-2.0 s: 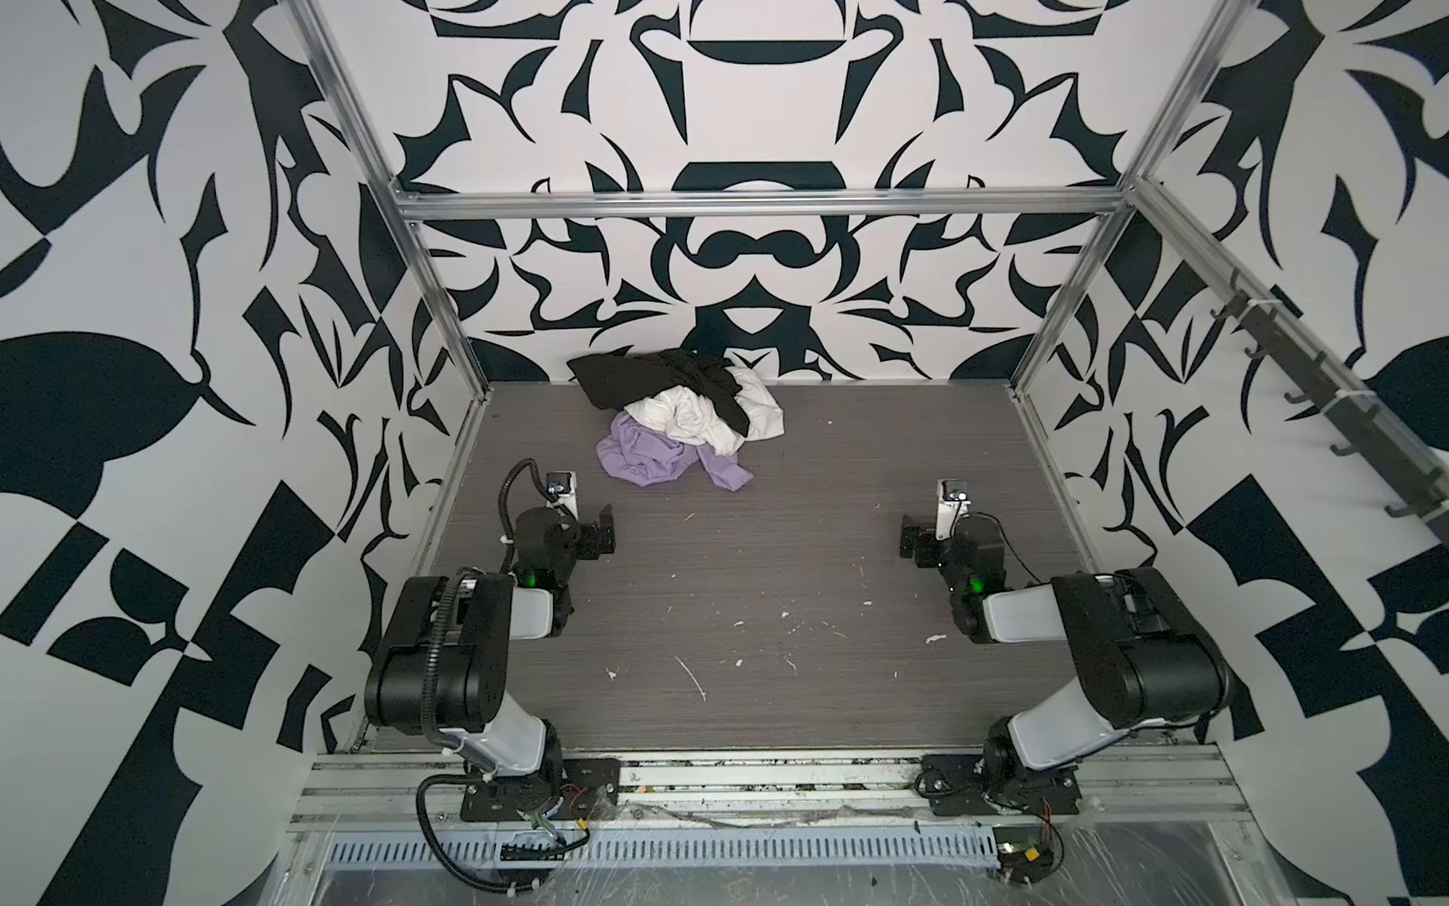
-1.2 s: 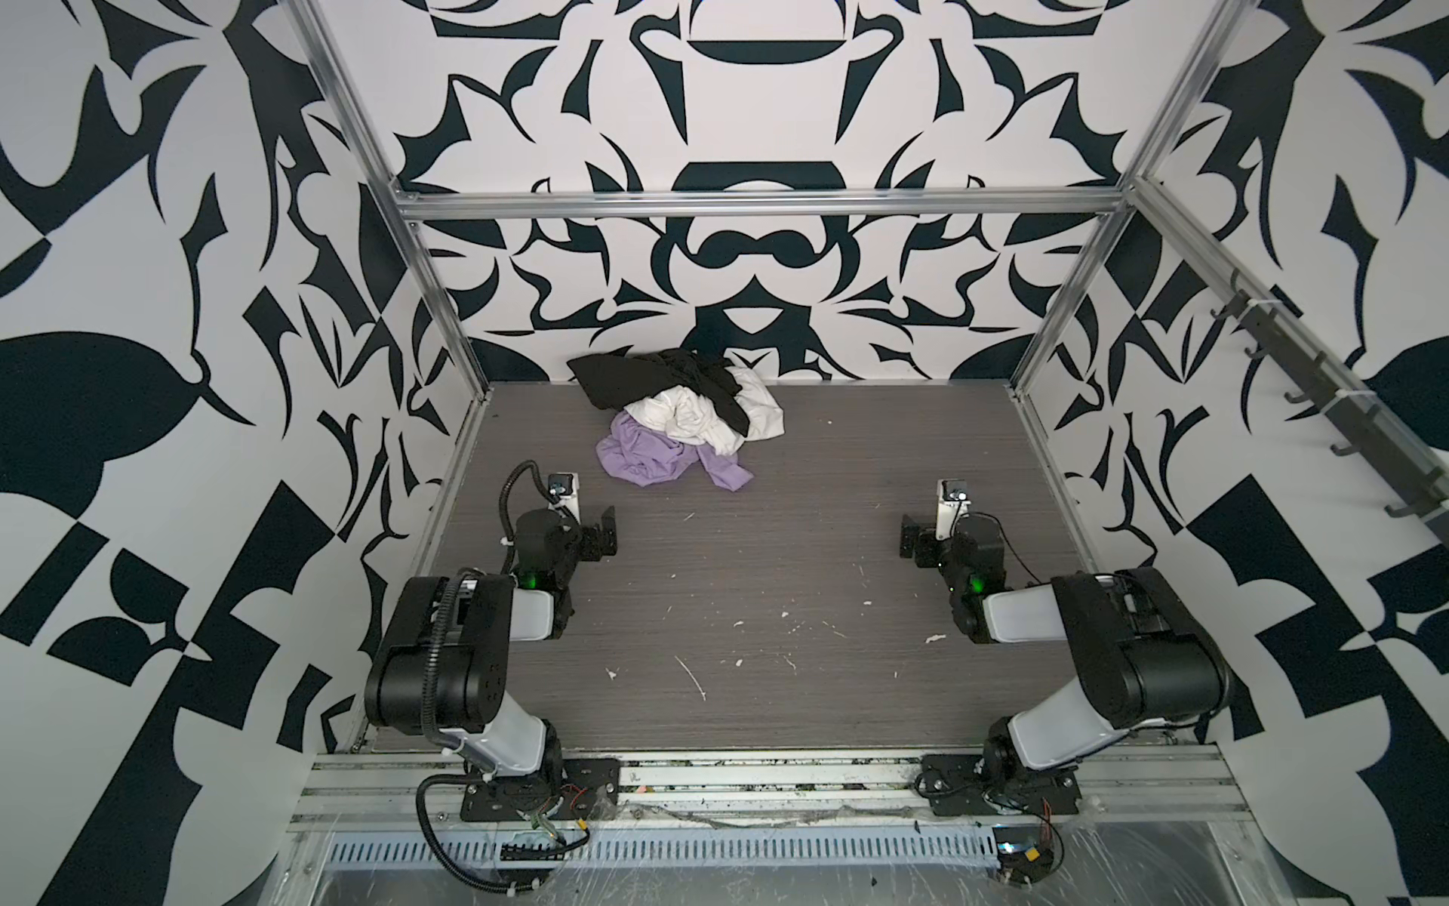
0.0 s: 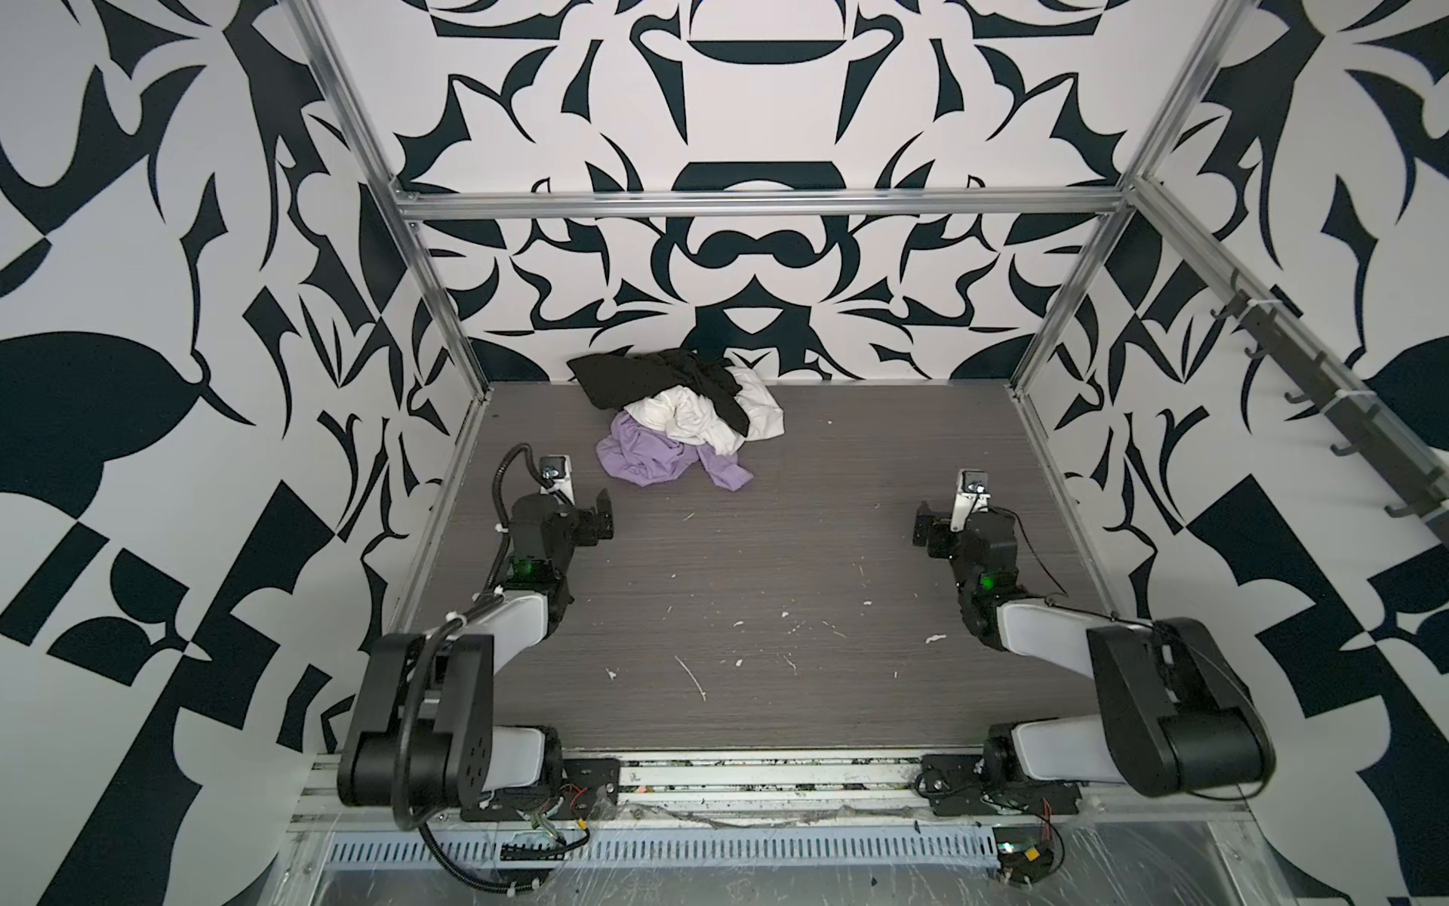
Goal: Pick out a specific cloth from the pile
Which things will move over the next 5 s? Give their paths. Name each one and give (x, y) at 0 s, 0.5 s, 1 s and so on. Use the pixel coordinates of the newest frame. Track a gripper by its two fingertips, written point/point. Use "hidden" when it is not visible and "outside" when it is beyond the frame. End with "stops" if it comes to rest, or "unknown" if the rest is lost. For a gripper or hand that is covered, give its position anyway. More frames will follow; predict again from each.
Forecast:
purple cloth: (666, 455) (666, 455) (666, 455) (666, 455) (668, 455) (672, 457) (681, 461) (691, 469) (702, 482) stops
robot's left gripper: (546, 492)/(603, 491) (541, 463)/(597, 448) (581, 469)/(625, 450) (609, 447)/(643, 428) (623, 446)/(654, 427) (639, 455)/(661, 442) (654, 456)/(657, 454) (667, 463)/(671, 461) (692, 484)/(695, 482) stops
robot's right gripper: (923, 505)/(984, 509) (882, 473)/(940, 478) (811, 479)/(864, 478) (769, 498)/(817, 493) (765, 501)/(813, 497) (788, 490)/(839, 485) (788, 493)/(838, 490) (779, 497)/(826, 497) (764, 484)/(802, 498) (716, 473)/(743, 492) (711, 478)/(721, 486)

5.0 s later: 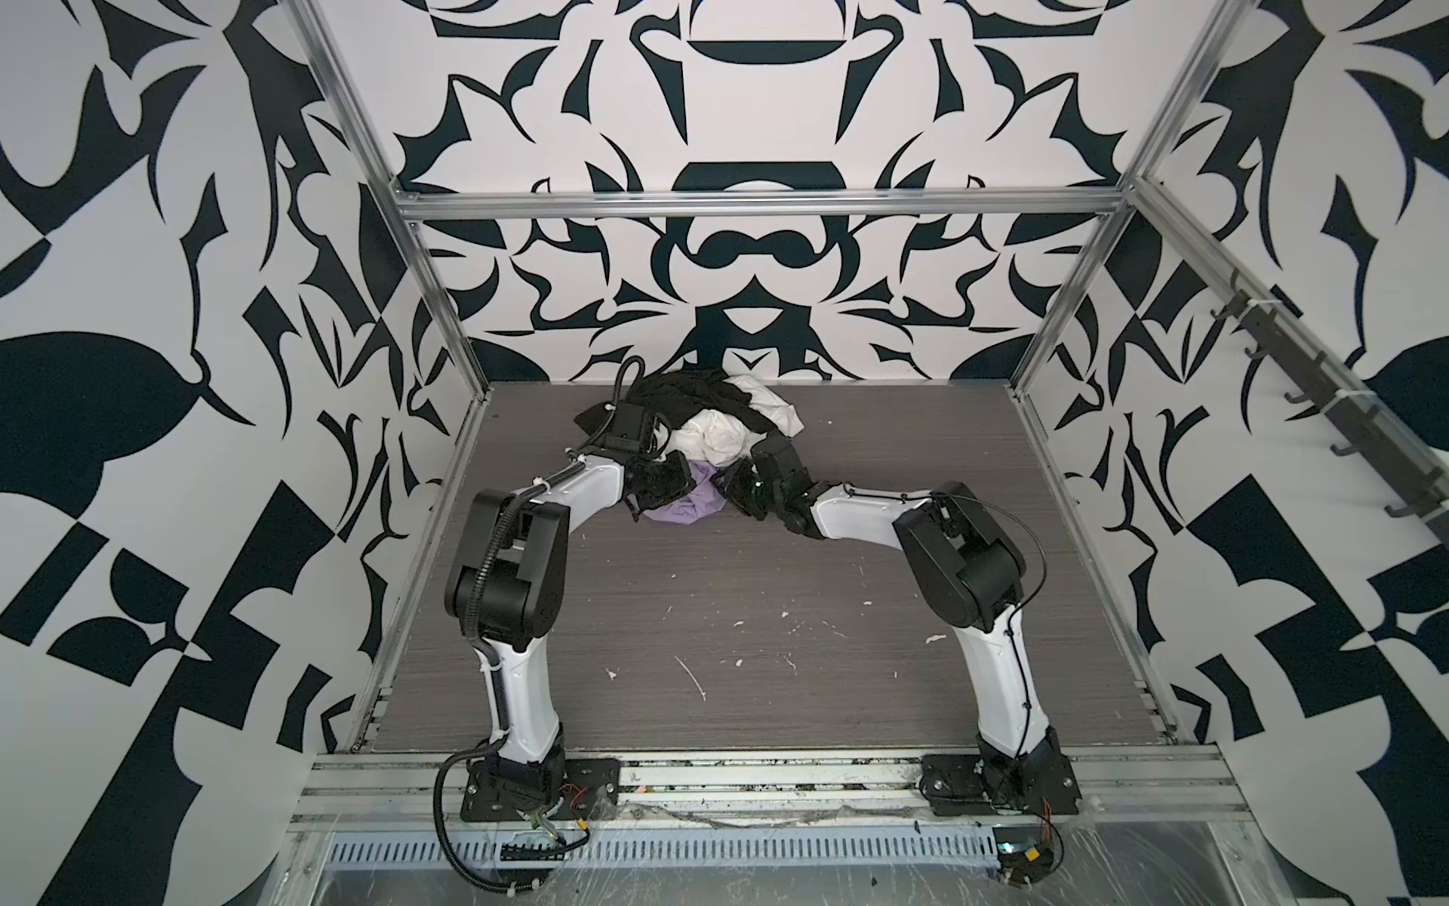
purple cloth: (704, 487) (702, 487) (702, 487) (702, 487) (704, 485) (704, 482) (700, 476) (693, 471) (687, 458) (684, 450) (682, 440)
robot's left gripper: (693, 487)/(696, 486) (687, 484)/(700, 478) (674, 482)/(709, 467) (653, 487)/(692, 468) (646, 482)/(684, 464) stops
robot's right gripper: (711, 478)/(723, 488) (707, 472)/(709, 473) (705, 472)/(706, 473) (705, 459)/(707, 460) (700, 445)/(701, 445) (693, 429)/(694, 430) (682, 416)/(684, 416) (675, 404)/(677, 405) (668, 380)/(669, 380) (665, 369)/(666, 369) (666, 354)/(667, 354)

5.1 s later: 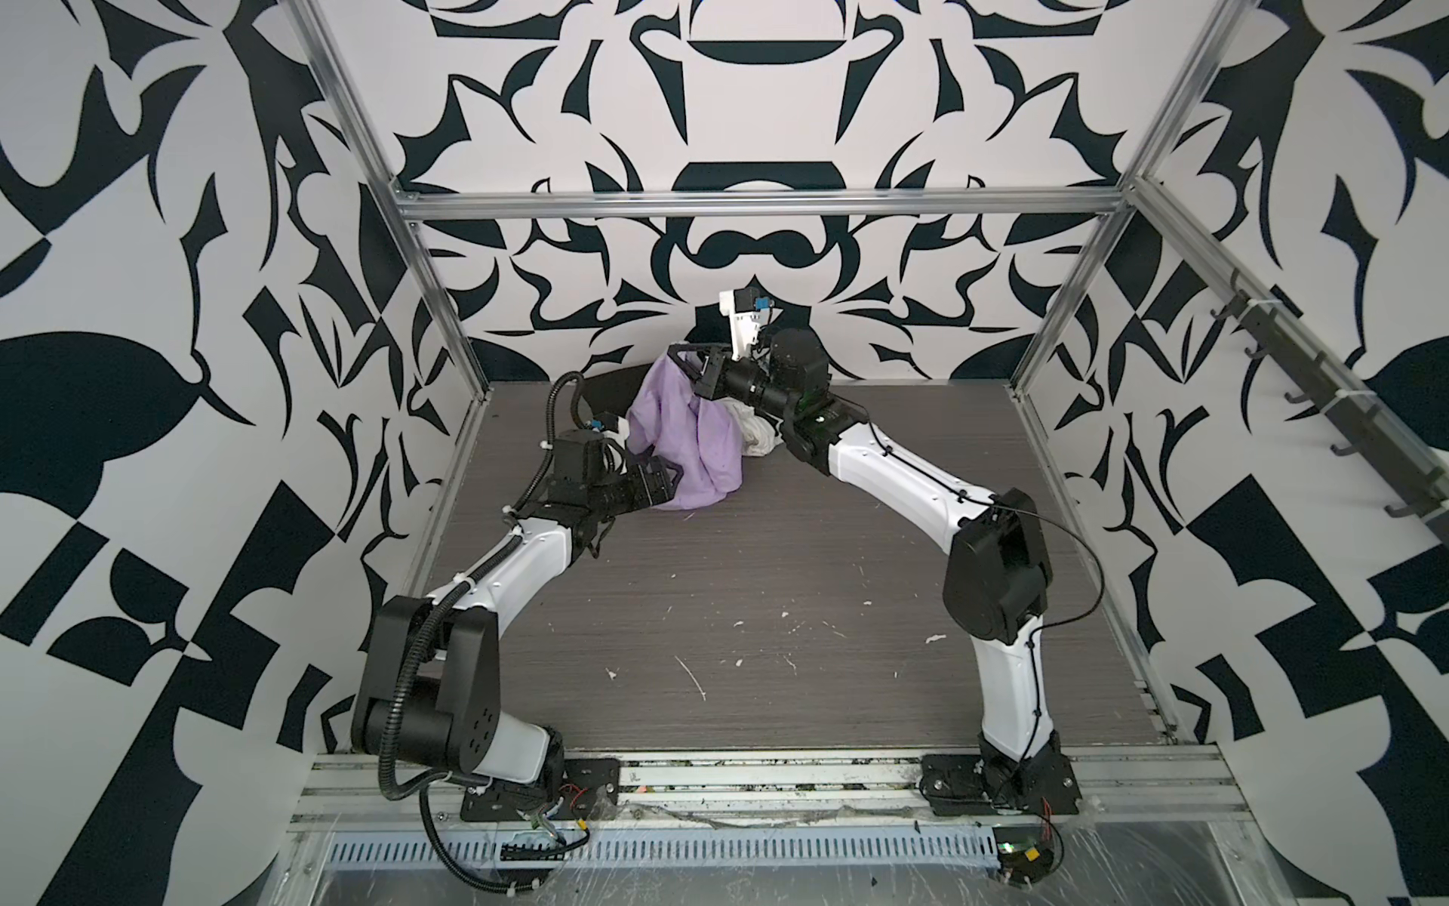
purple cloth: (681, 437) (681, 428) (682, 421) (684, 420) (684, 414) (688, 409) (696, 402) (750, 428) (805, 464) (845, 508) (817, 536)
white cloth: (720, 419) (720, 421) (720, 428) (722, 445) stops
robot's left gripper: (641, 481)/(681, 470) (640, 470)/(681, 461) (636, 459)/(679, 451) (631, 446)/(676, 442) (645, 438)/(670, 437) (657, 428)/(661, 428) (666, 427)/(670, 427) (710, 442)/(714, 444) (778, 495)/(782, 497) (813, 526)/(817, 528) (787, 570)/(790, 572)
robot's right gripper: (667, 350)/(668, 350) (665, 338)/(666, 338) (662, 320)/(663, 320) (656, 305)/(657, 305) (653, 299)/(655, 299) (657, 290)/(658, 290) (664, 290)/(665, 289) (738, 313)/(739, 312) (793, 347)/(794, 345) (818, 391)/(819, 389) (787, 442)/(788, 441)

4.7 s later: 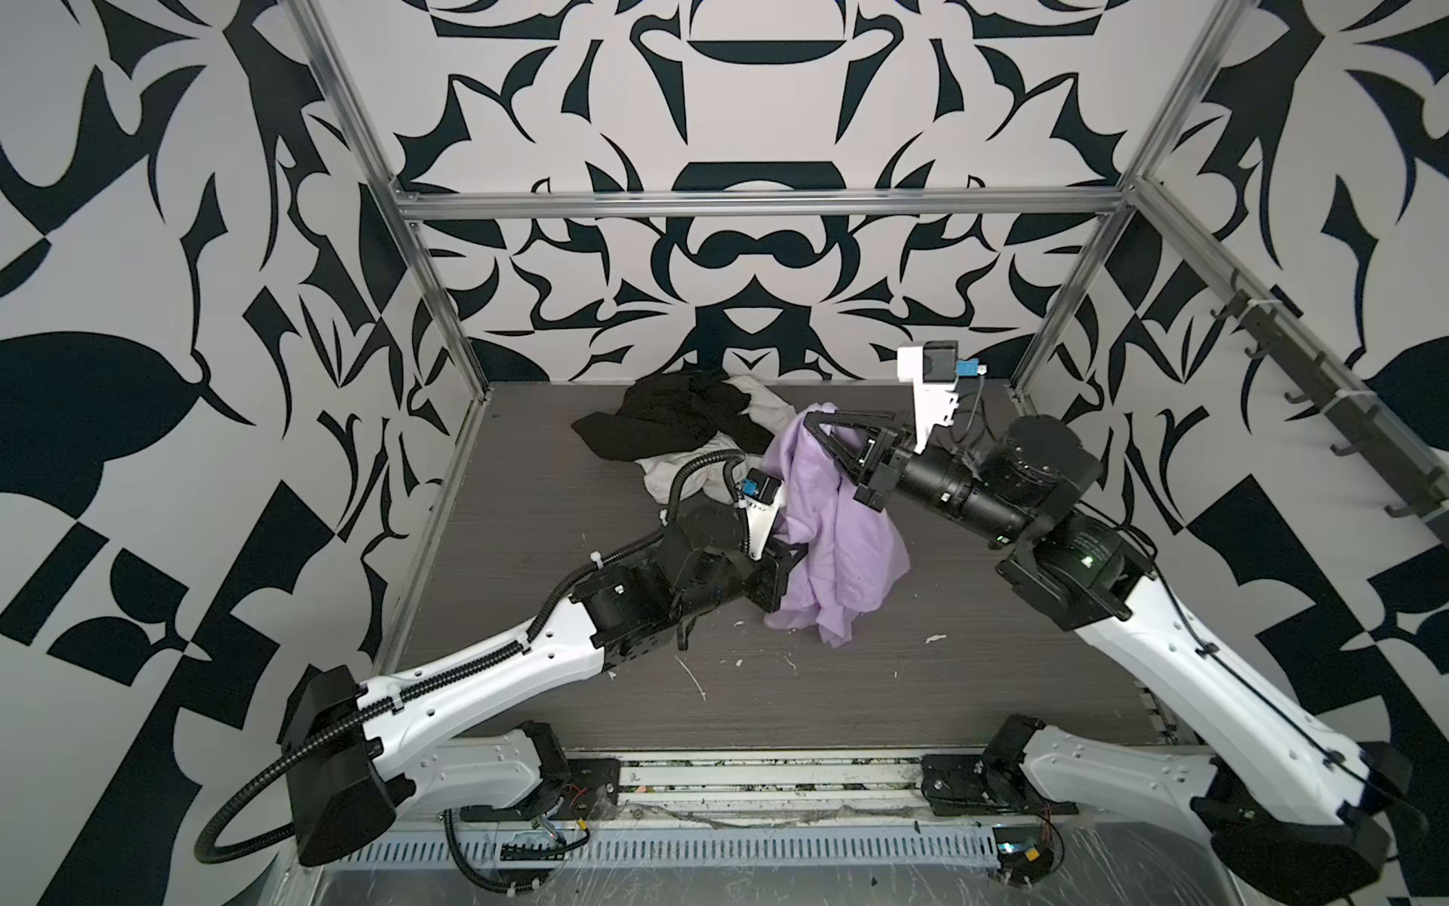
purple cloth: (831, 528) (807, 541) (787, 551) (781, 556) (777, 562) (772, 569) (769, 573) (766, 576) (764, 580) stops
robot's left gripper: (804, 547)/(808, 549) (777, 575)/(781, 577) (767, 567)/(771, 569) (753, 560)/(757, 561) (744, 570)/(756, 573) (724, 556)/(755, 563) (709, 550)/(751, 559) (691, 554)/(739, 561) (681, 562)/(729, 562) stops
robot's right gripper: (805, 418)/(807, 416) (781, 446)/(783, 445) (774, 440)/(776, 440) (779, 446)/(780, 445) (784, 458)/(785, 458) (787, 467)/(789, 467) (796, 475)/(797, 474) (805, 494)/(806, 494) (809, 512)/(810, 511) (806, 538)/(808, 537) (801, 582)/(802, 581)

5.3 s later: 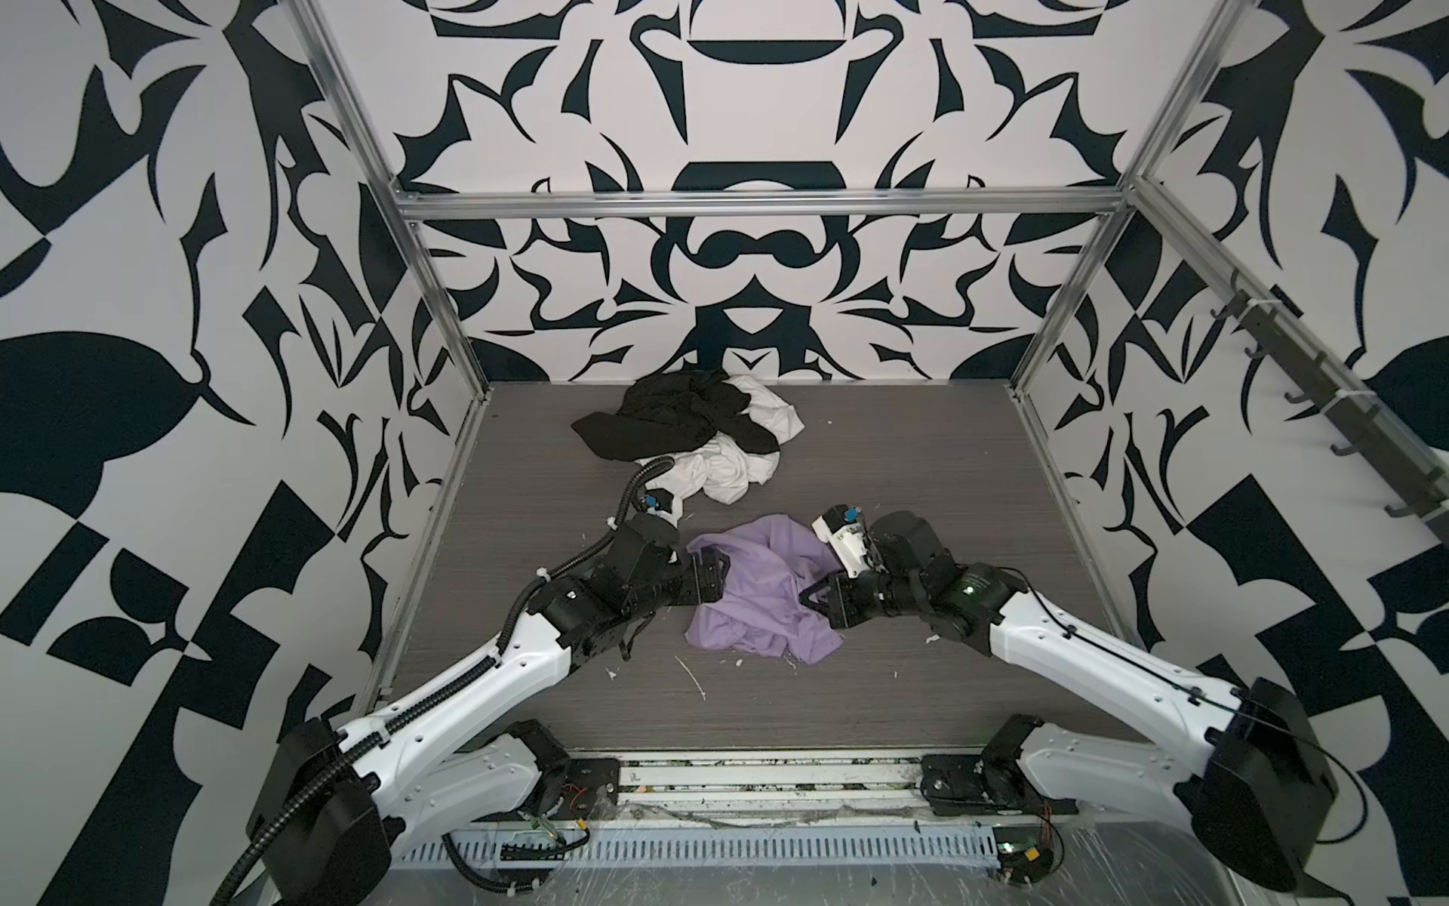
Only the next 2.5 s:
robot's left gripper: (677, 564)/(727, 561) (676, 563)/(726, 560) (673, 560)/(723, 556) (673, 557)/(723, 553) (600, 541)/(659, 538) (538, 537)/(593, 533)
robot's right gripper: (800, 600)/(802, 599) (795, 629)/(797, 628) (794, 640)/(796, 639) (793, 629)/(811, 622) (831, 554)/(867, 547) (911, 519)/(959, 516)

